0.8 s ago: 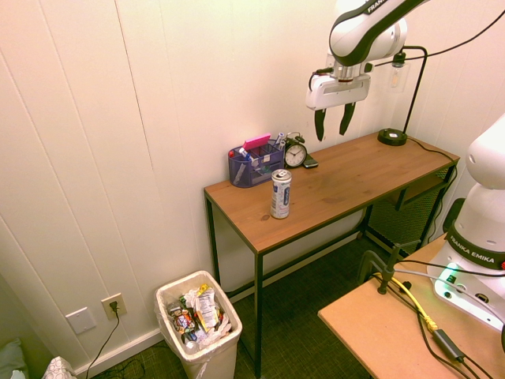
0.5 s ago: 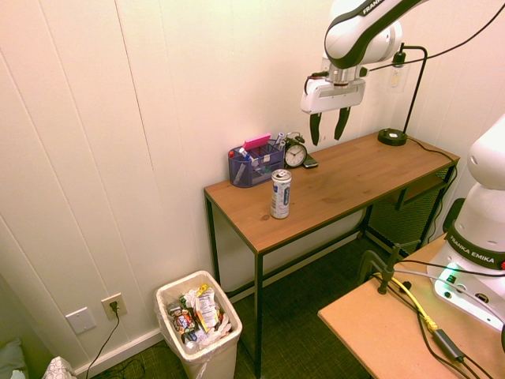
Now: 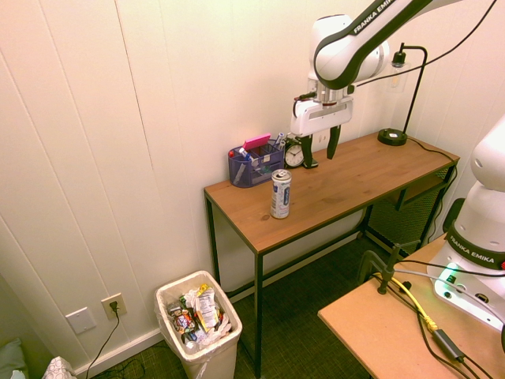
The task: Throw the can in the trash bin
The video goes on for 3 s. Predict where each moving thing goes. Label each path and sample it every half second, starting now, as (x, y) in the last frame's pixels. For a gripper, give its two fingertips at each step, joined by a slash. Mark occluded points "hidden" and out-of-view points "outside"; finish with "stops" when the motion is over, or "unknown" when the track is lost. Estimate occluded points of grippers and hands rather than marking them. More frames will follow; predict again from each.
silver and blue drink can: (281, 194) (281, 194) (281, 194) (282, 194) (282, 196) (249, 215) (211, 235)
robot gripper: (309, 165)/(329, 159) (281, 188)/(302, 179) (273, 192)/(296, 182) (274, 195)/(296, 185) (276, 198)/(290, 186) (243, 217)/(257, 204) (205, 238)/(220, 224)

